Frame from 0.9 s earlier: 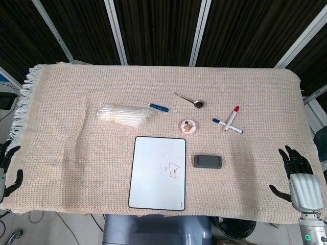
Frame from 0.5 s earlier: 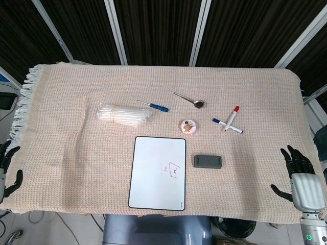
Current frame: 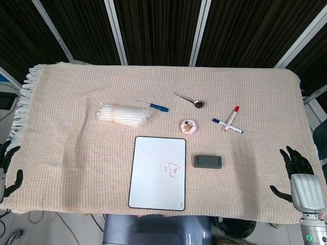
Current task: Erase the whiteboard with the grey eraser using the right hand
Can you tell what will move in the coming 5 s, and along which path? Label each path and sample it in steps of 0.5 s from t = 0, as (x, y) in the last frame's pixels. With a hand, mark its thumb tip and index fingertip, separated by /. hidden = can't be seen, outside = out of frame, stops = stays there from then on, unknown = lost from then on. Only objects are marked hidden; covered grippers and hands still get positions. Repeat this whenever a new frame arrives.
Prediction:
grey eraser: (208, 162) (208, 162) (208, 162) (208, 162) (208, 162) (208, 162) (208, 162) (202, 160) (184, 159) (171, 162) (167, 171)
right hand: (270, 186)/(280, 150) (258, 192)/(262, 154) (235, 181)/(229, 144) (214, 173)/(207, 142) (208, 167)/(203, 146) (206, 168)/(203, 151) (206, 168)/(202, 154) (199, 166)/(197, 153) (181, 165)/(178, 151) (168, 168)/(164, 155) (166, 178)/(160, 164)

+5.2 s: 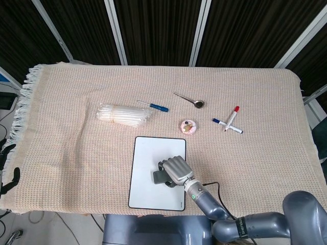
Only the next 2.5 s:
grey eraser: (167, 176) (171, 175) (179, 162) (194, 157) (208, 160) (212, 163)
right hand: (166, 183)/(160, 169) (170, 182)/(165, 169) (176, 169)/(173, 155) (191, 163)/(188, 150) (206, 169)/(201, 150) (210, 175)/(201, 148)

